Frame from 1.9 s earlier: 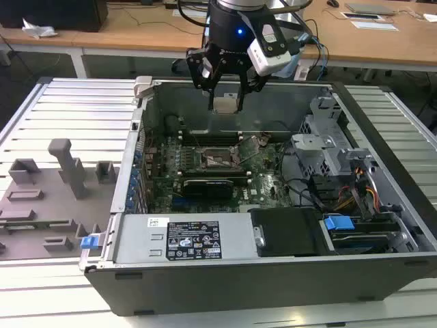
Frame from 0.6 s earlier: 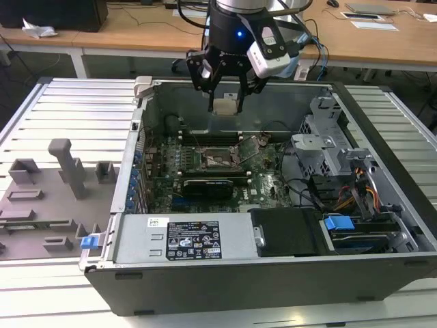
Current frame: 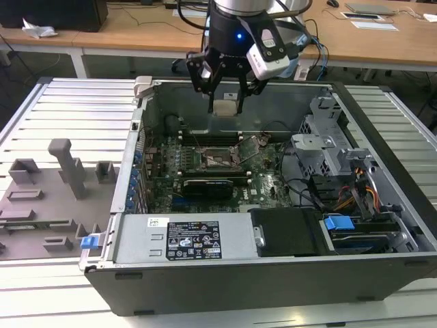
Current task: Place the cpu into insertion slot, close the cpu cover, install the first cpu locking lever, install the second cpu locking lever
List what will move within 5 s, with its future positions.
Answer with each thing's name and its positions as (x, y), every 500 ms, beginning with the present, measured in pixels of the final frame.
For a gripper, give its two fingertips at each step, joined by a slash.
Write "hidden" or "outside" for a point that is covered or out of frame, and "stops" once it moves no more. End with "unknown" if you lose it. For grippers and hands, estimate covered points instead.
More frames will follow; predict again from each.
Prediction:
silver square CPU: (225, 108) (225, 109) (225, 111) (225, 112) (224, 115) (224, 119) (224, 122) (224, 126) stops
gripper: (237, 112)/(212, 111) (236, 113)/(212, 112) (236, 114)/(212, 113) (236, 115)/(212, 115) (236, 118)/(212, 117) (235, 123)/(212, 122) (235, 126)/(212, 126) (235, 129)/(213, 128) (236, 130)/(213, 128) stops

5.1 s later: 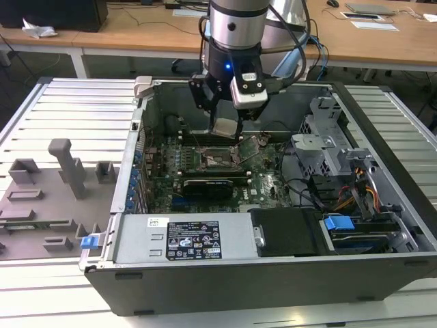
silver square CPU: (225, 128) (226, 128) (226, 129) (226, 130) (226, 131) (226, 132) (227, 133) (227, 135) (227, 136) (227, 138) (227, 140)
gripper: (237, 132)/(215, 127) (238, 133)/(216, 127) (238, 135)/(217, 127) (238, 136)/(218, 128) (238, 138)/(219, 129) (238, 140)/(220, 129) (238, 141)/(222, 129) (237, 142)/(223, 130) (237, 144)/(224, 131) (235, 148)/(225, 134) (234, 150)/(227, 135)

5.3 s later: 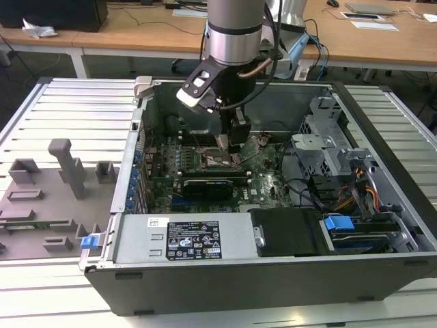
silver square CPU: (227, 141) (226, 143) (226, 144) (225, 145) (225, 146) (224, 147) (224, 147) (222, 149) (221, 151) stops
gripper: (233, 152)/(228, 137) (232, 154)/(228, 139) (232, 156)/(228, 140) (231, 156)/(228, 141) (230, 156)/(227, 141) (230, 157)/(227, 143) (228, 158)/(226, 143) (226, 158)/(224, 144) (224, 160)/(222, 146) stops

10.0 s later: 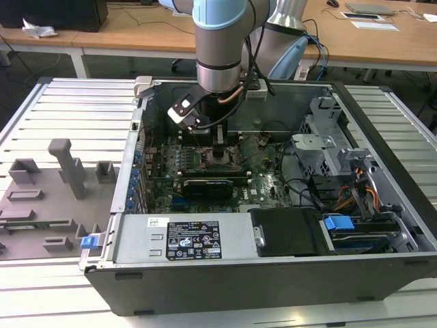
gripper: (219, 157)/(219, 155) (219, 156)/(219, 156) (220, 153)/(220, 153) (220, 148)/(220, 148) (221, 143)/(221, 143) (221, 142)/(221, 141) (221, 140)/(221, 140) stops

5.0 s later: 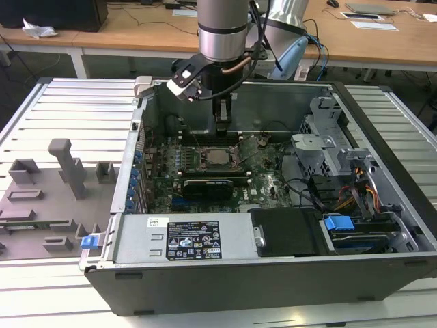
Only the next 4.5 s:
gripper: (221, 137)/(221, 137) (221, 137)/(221, 137) (223, 137)/(223, 137) (225, 137)/(225, 137) (227, 137)/(227, 137) (230, 137)/(230, 137) (234, 137)/(234, 137) (238, 137)/(238, 136) (241, 137)/(241, 136) (247, 137)/(247, 136)

